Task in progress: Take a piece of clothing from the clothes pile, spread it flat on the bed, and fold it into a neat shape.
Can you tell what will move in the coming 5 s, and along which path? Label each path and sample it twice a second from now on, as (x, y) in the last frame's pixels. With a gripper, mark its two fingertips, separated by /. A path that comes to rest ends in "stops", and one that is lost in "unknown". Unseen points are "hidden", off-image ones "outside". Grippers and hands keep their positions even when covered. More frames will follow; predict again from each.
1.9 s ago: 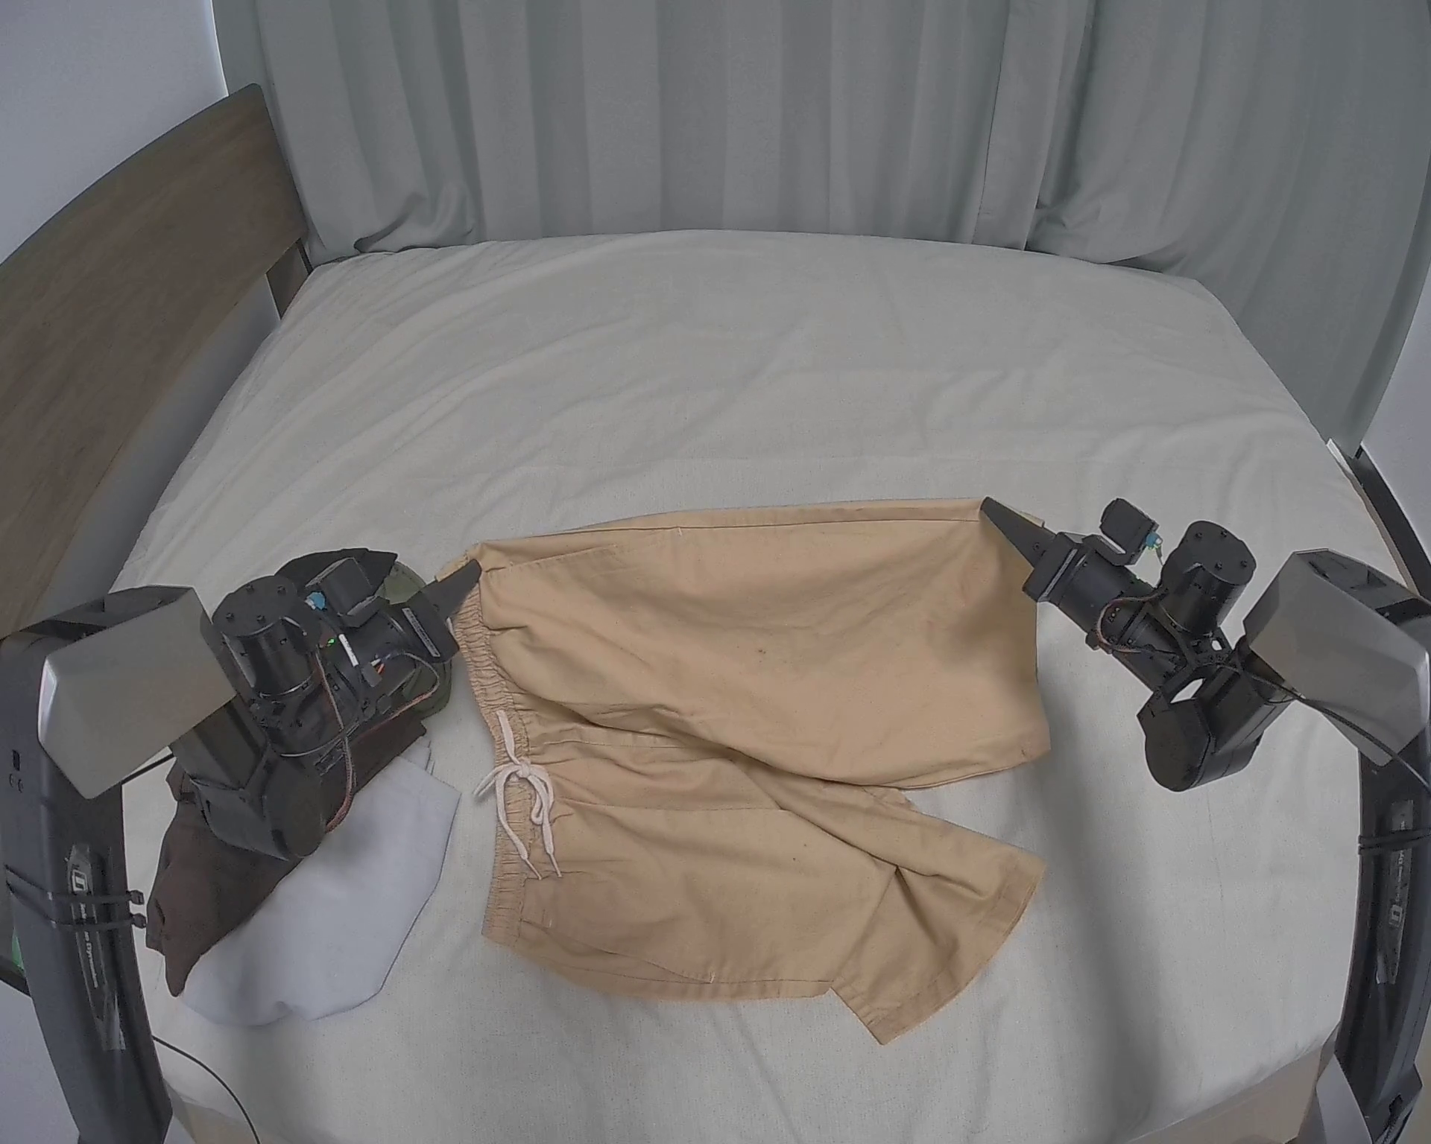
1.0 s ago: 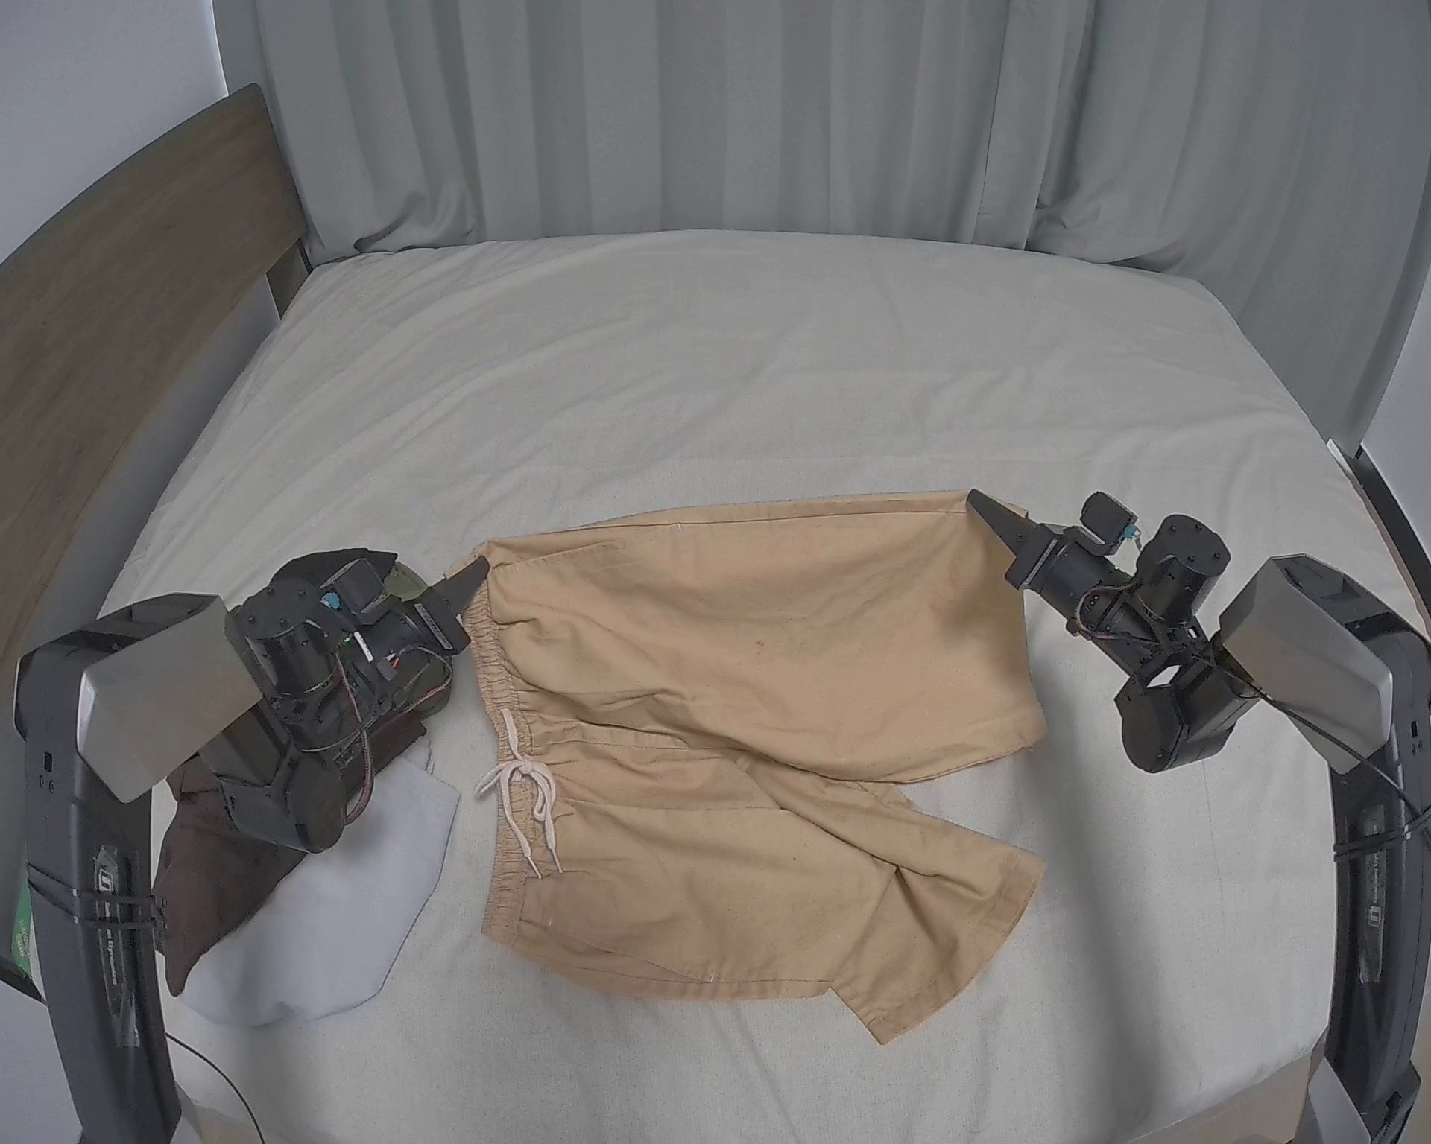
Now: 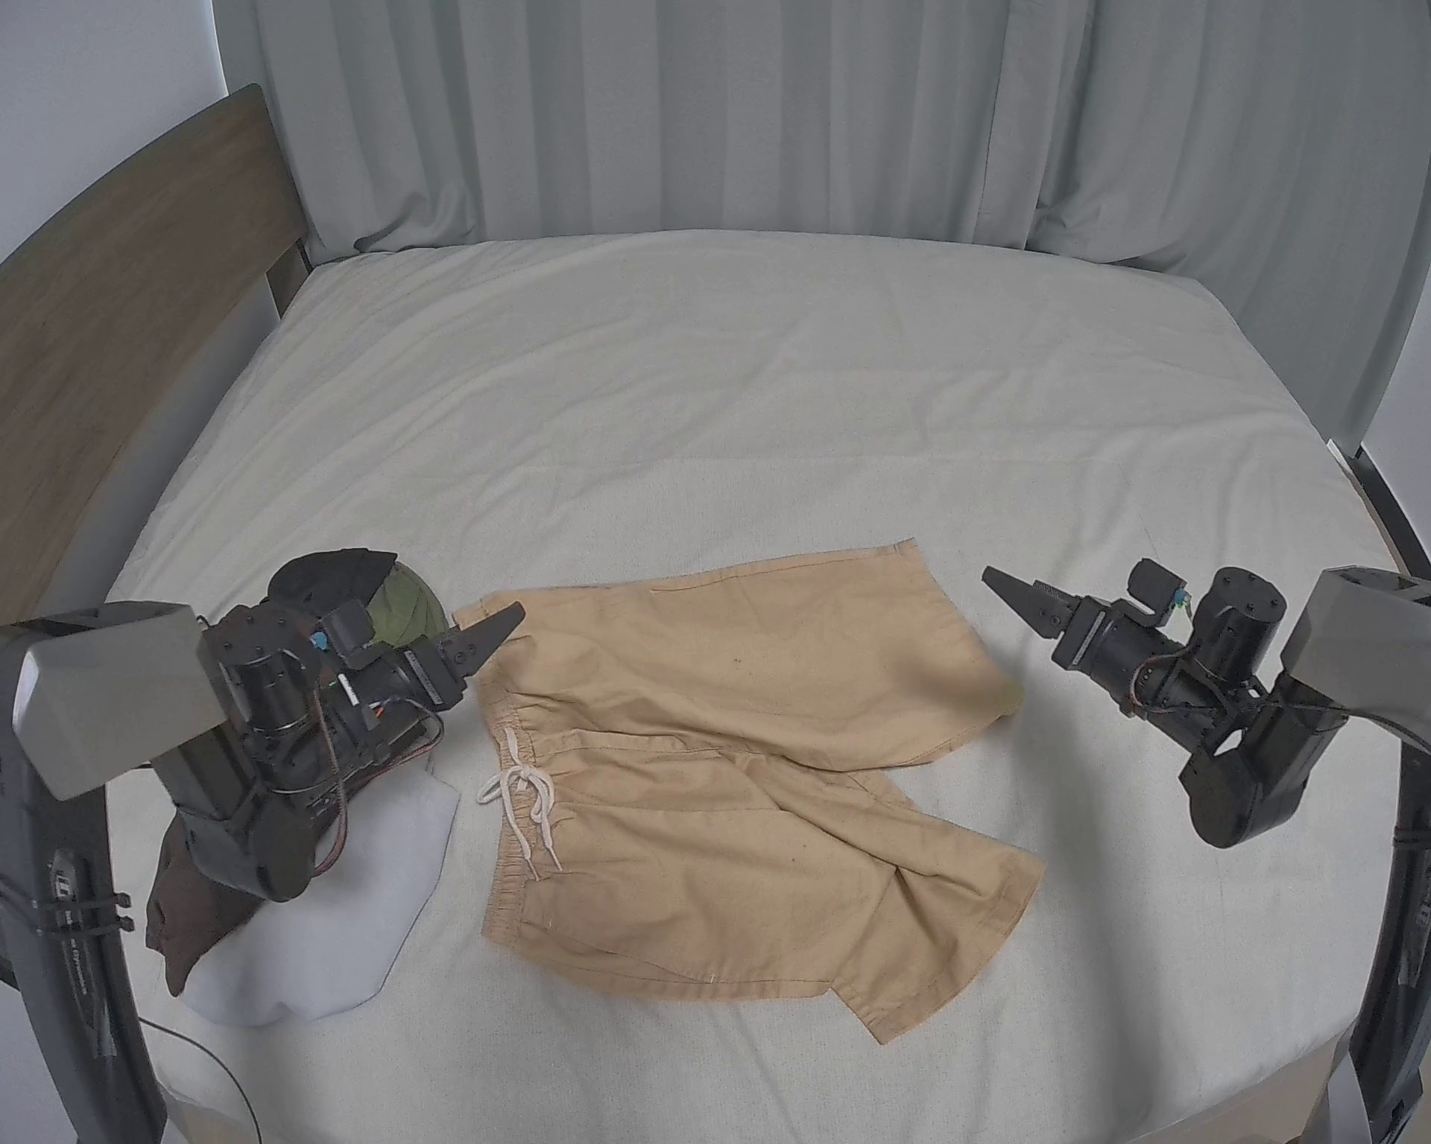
robot's left gripper: (460, 634)/(520, 614) (413, 677)/(468, 687) (399, 688)/(461, 751) (398, 694)/(463, 769) (414, 736)/(480, 816) (419, 750)/(484, 828) (420, 752)/(485, 830) stops
robot's right gripper: (990, 570)/(1037, 582) (1055, 647)/(1099, 654) (1057, 653)/(1100, 657) (1049, 664)/(1092, 668) (1031, 754)/(1079, 758) (1019, 816)/(1072, 822) (1002, 864)/(1058, 871) (980, 883)/(1039, 893) (971, 830)/(1025, 858) (976, 811)/(1027, 844) (1007, 821)/(1009, 822)

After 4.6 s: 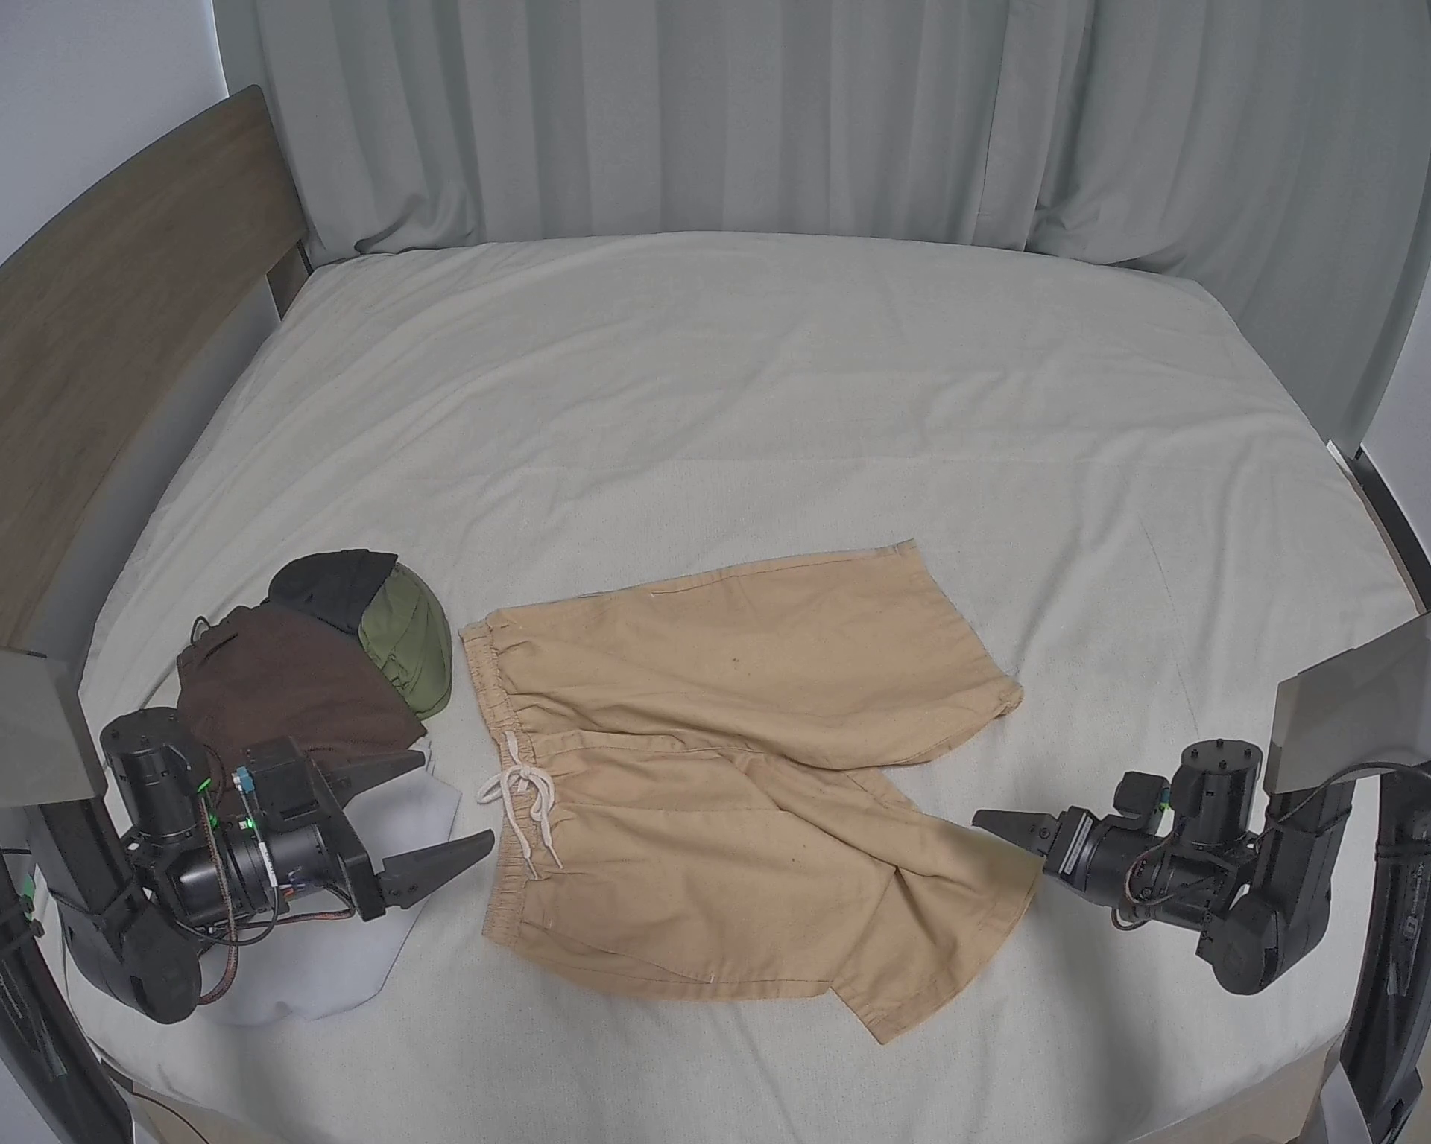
robot's right gripper: (978, 813)/(1026, 844) (1008, 812)/(1011, 814) (1023, 769)/(1026, 770) (1023, 730)/(1026, 731) (1009, 704)/(1012, 706) (989, 708)/(1037, 721) (992, 808)/(1058, 796) (989, 892)/(1052, 868) (972, 944)/(1032, 919) (959, 963)/(1013, 938) (989, 953)/(992, 952)

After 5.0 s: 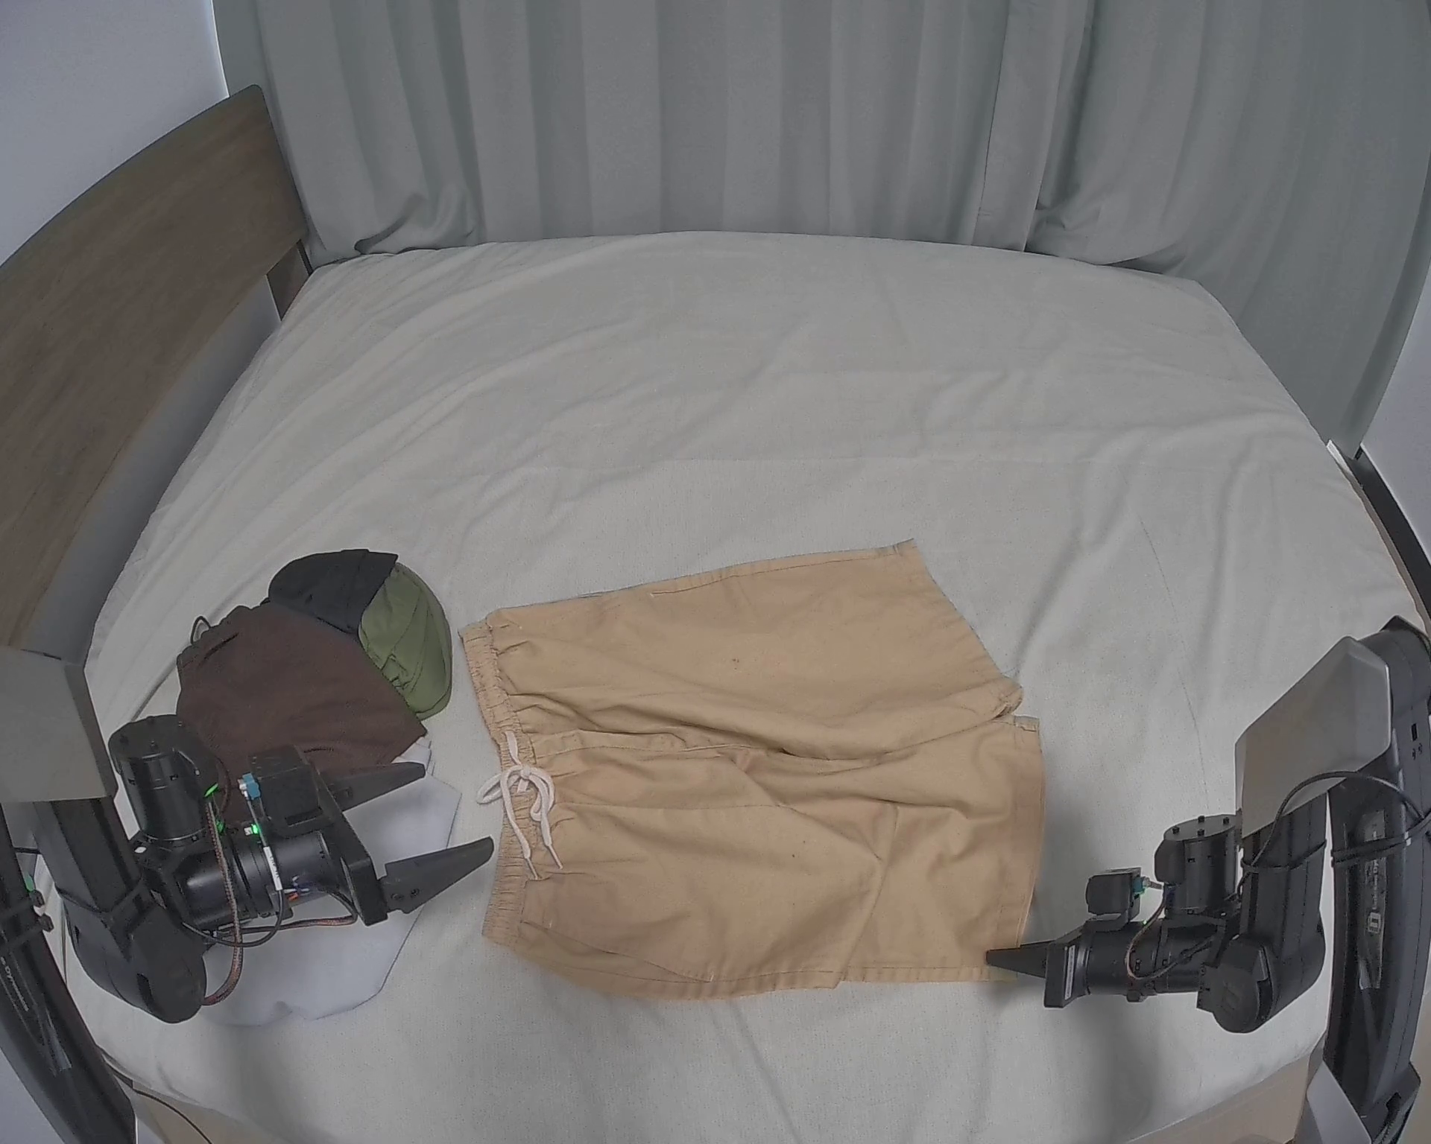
robot's left gripper: (424, 773)/(488, 846) (424, 782)/(487, 852) (428, 809)/(488, 877) (435, 876)/(488, 933) (452, 917)/(503, 952) (467, 916)/(524, 926) (485, 921)/(547, 924) (496, 924)/(559, 929) (524, 928)/(529, 929) stops
robot's right gripper: (989, 953)/(992, 952) (1027, 950)/(1030, 948) (1005, 964)/(1043, 944) (994, 969)/(1050, 940) (994, 969)/(1050, 939) (995, 967)/(1051, 937) (995, 965)/(1051, 936) (996, 965)/(1052, 936) (996, 966)/(1052, 937) (992, 981)/(1048, 948) (991, 979)/(1030, 956)

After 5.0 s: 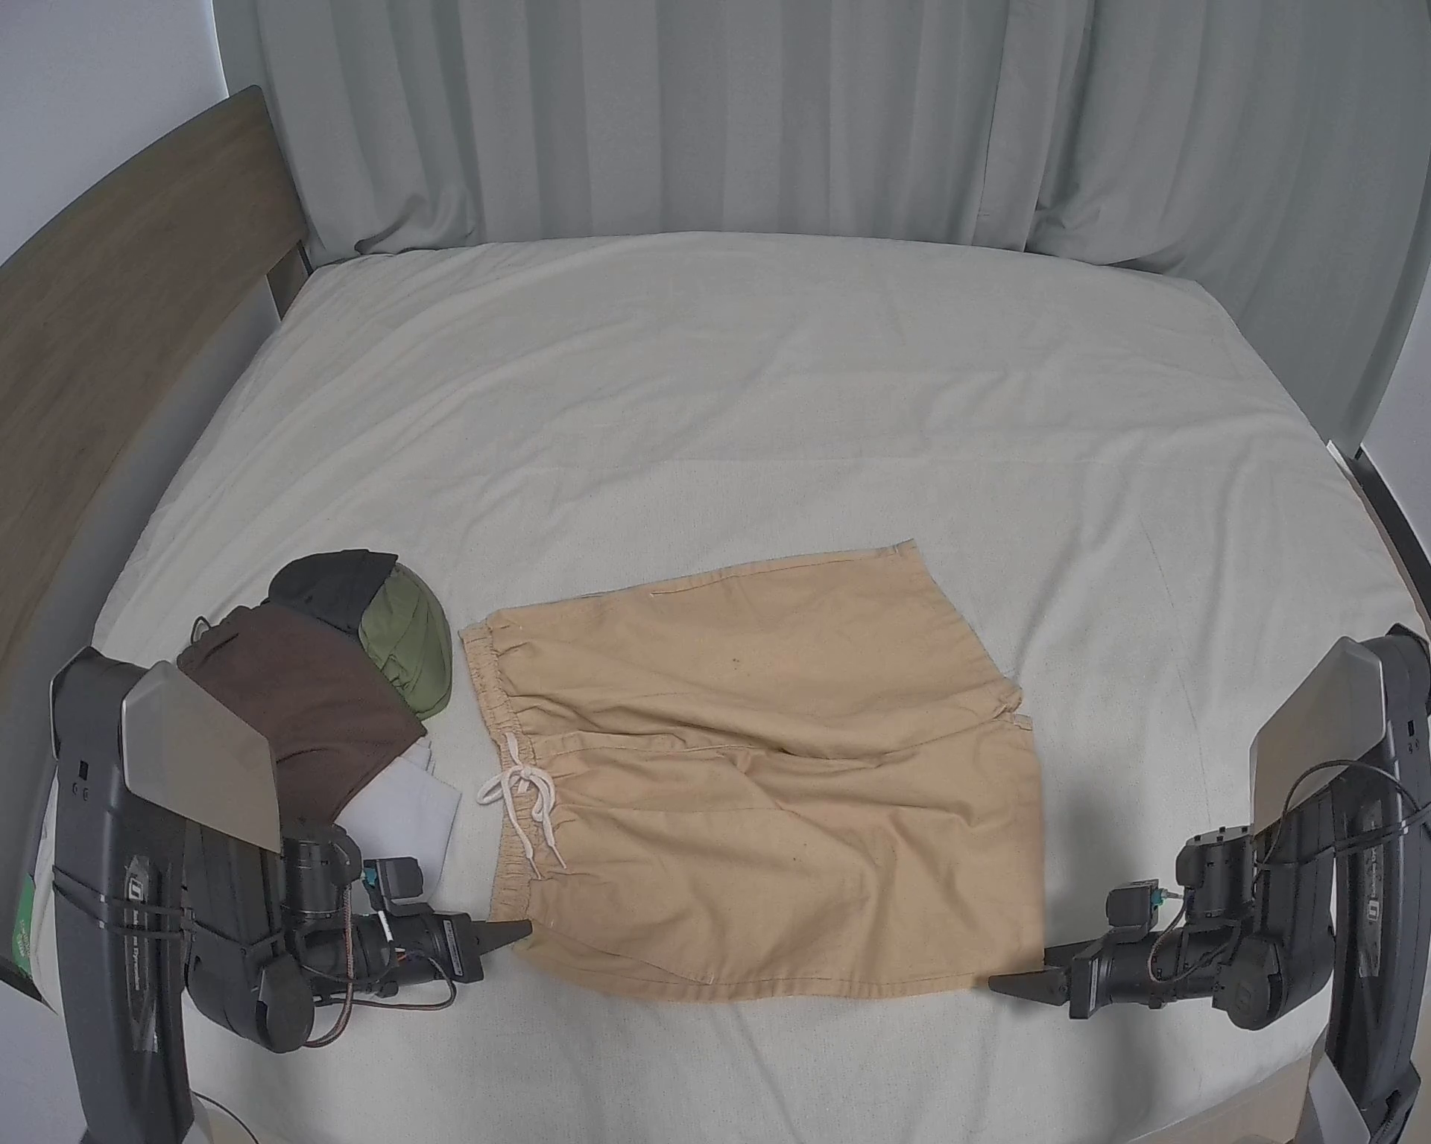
tan drawstring shorts: (758, 780) (758, 780) (760, 795) (760, 799) (760, 804) (758, 813) (758, 821) (760, 824) (760, 819) (758, 811) (756, 806)
robot's left gripper: (525, 929)/(530, 930) (524, 932)/(529, 933) (510, 972)/(515, 974) (503, 980)/(508, 982) (502, 992)/(507, 994) (498, 1013)/(503, 1015) (495, 1027)/(500, 1031) (497, 1029)/(501, 1032) (499, 1008)/(504, 1012) (495, 973)/(500, 976) (495, 951)/(500, 954)
robot's right gripper: (991, 979)/(1030, 956) (1014, 962)/(1016, 960) (1016, 979)/(1019, 977) (1022, 988)/(1025, 986) (1023, 988)/(1026, 986) (1025, 1001)/(1028, 999) (1031, 1009)/(1034, 1007) (1037, 1010)/(1040, 1007) (1033, 971)/(1036, 968) (1032, 946)/(1035, 943) (1035, 934)/(1037, 931)

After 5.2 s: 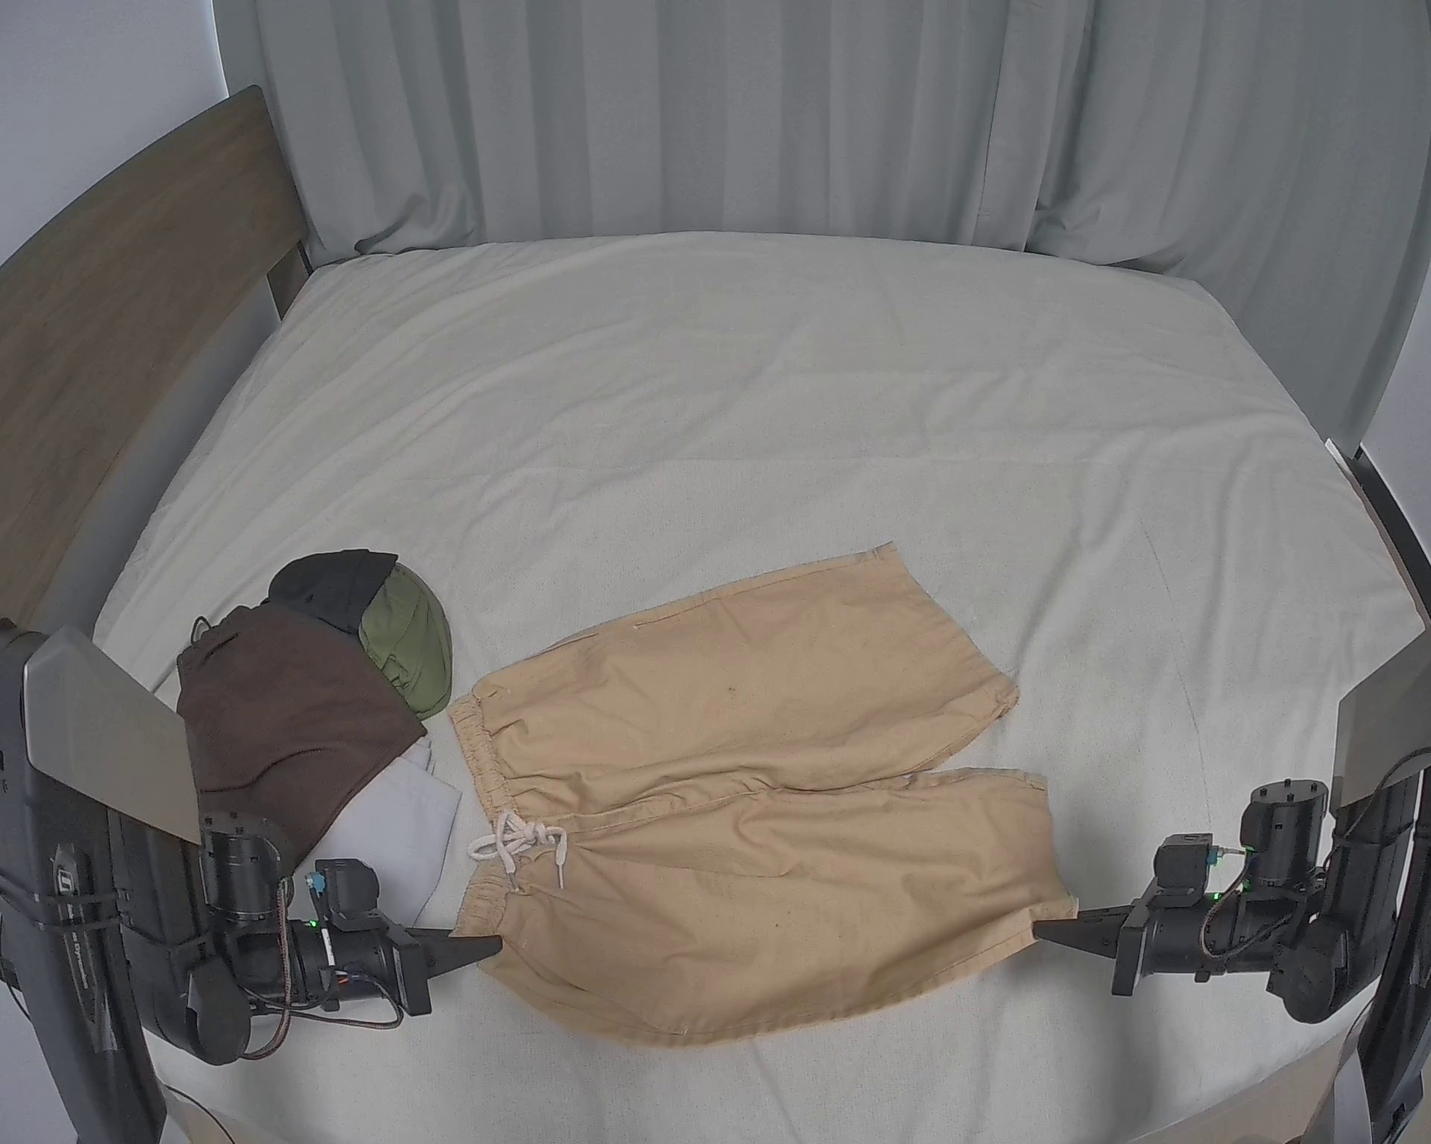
tan drawstring shorts: (756, 804) (755, 798) (753, 791) (751, 779) (750, 764) (749, 750) (750, 737) (751, 729) (751, 724) stops
robot's left gripper: (494, 943)/(499, 946) (490, 921)/(495, 923) (486, 899)/(491, 902) (483, 878)/(488, 880) (477, 853)/(481, 854) (469, 823)/(473, 824) (467, 813)/(472, 813) (462, 795)/(467, 795) (458, 780)/(463, 779) (456, 770)/(461, 770) (455, 765)/(460, 764)
robot's right gripper: (1038, 924)/(1040, 922) (1041, 904)/(1044, 902) (1041, 874)/(1043, 872) (1044, 845)/(1047, 844) (1043, 788)/(1045, 786) (1030, 747)/(1032, 745) (1028, 693)/(1031, 692) (1017, 659)/(1020, 657) (1000, 608)/(1002, 607) (974, 580)/(977, 578) (959, 559)/(962, 558)

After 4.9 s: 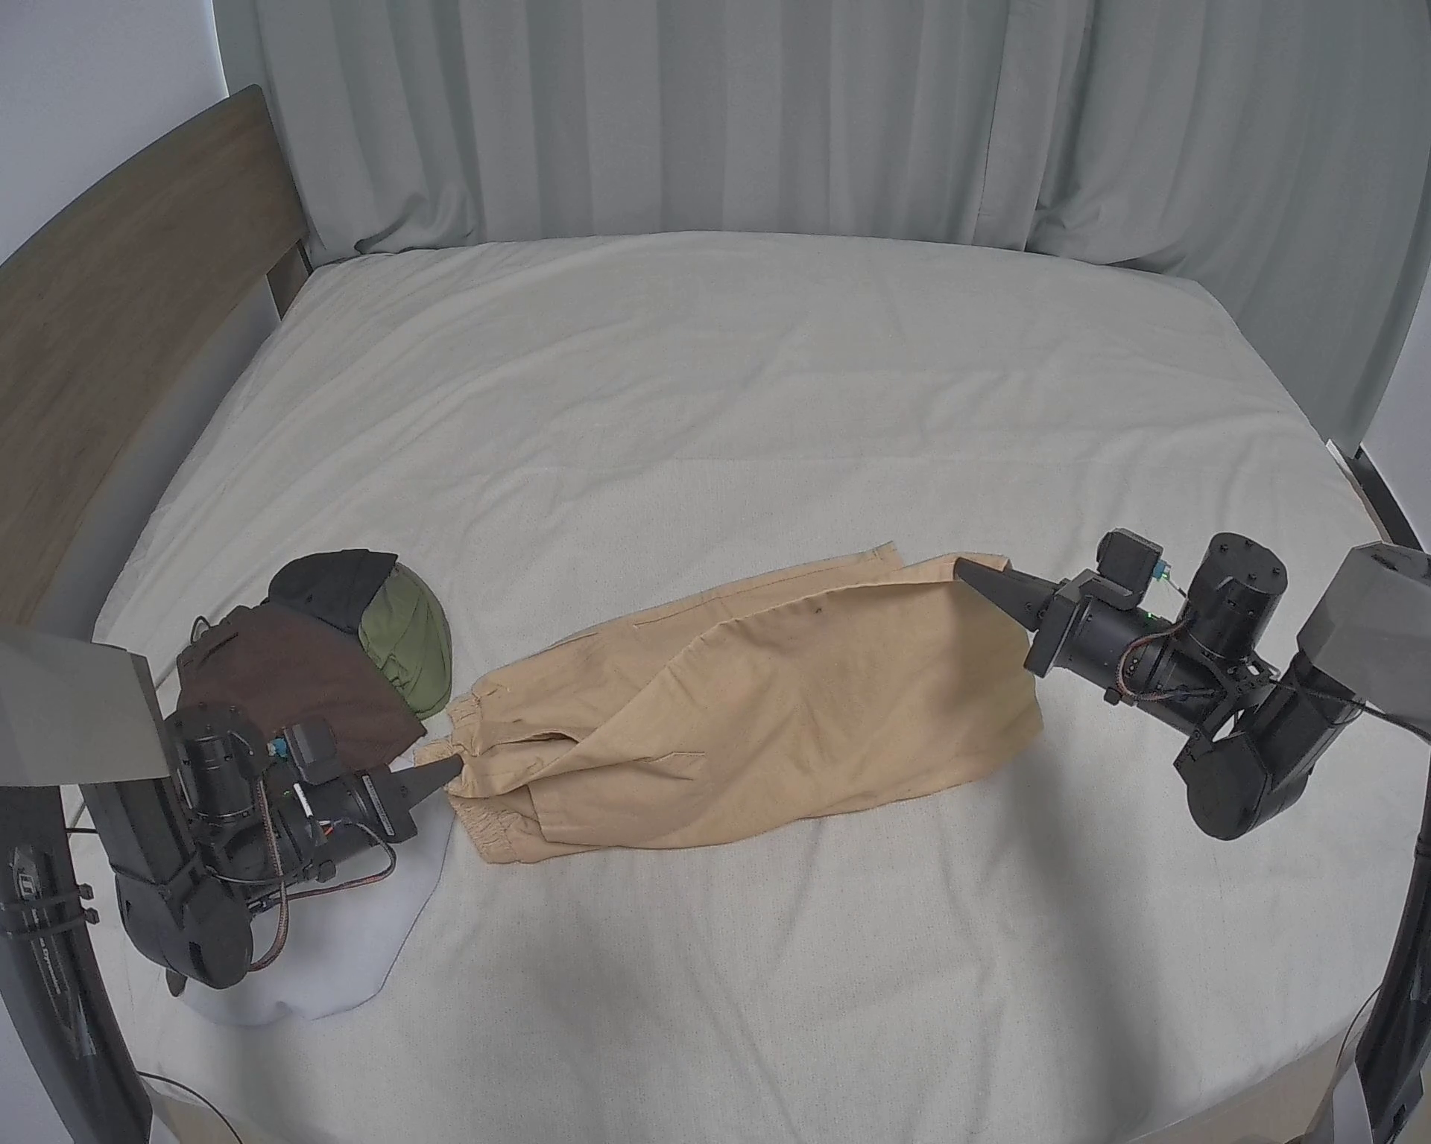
robot's left gripper: (455, 766)/(460, 765) (455, 761)/(460, 760) (453, 742)/(458, 740) (456, 748)/(461, 746) (462, 748)/(467, 746) (436, 748)/(487, 719) (424, 734)/(479, 699) (417, 712)/(468, 671) (419, 687)/(468, 644) (426, 673)/(479, 637) (404, 667)/(484, 697)
robot's right gripper: (961, 561)/(964, 560) (954, 536)/(956, 535) (937, 524)/(940, 524) (934, 528)/(936, 527) (923, 530)/(926, 530) (896, 537)/(936, 528) (890, 558)/(942, 547) (892, 602)/(945, 588) (926, 692)/(978, 678) (935, 725)/(988, 732) (889, 769)/(948, 776)

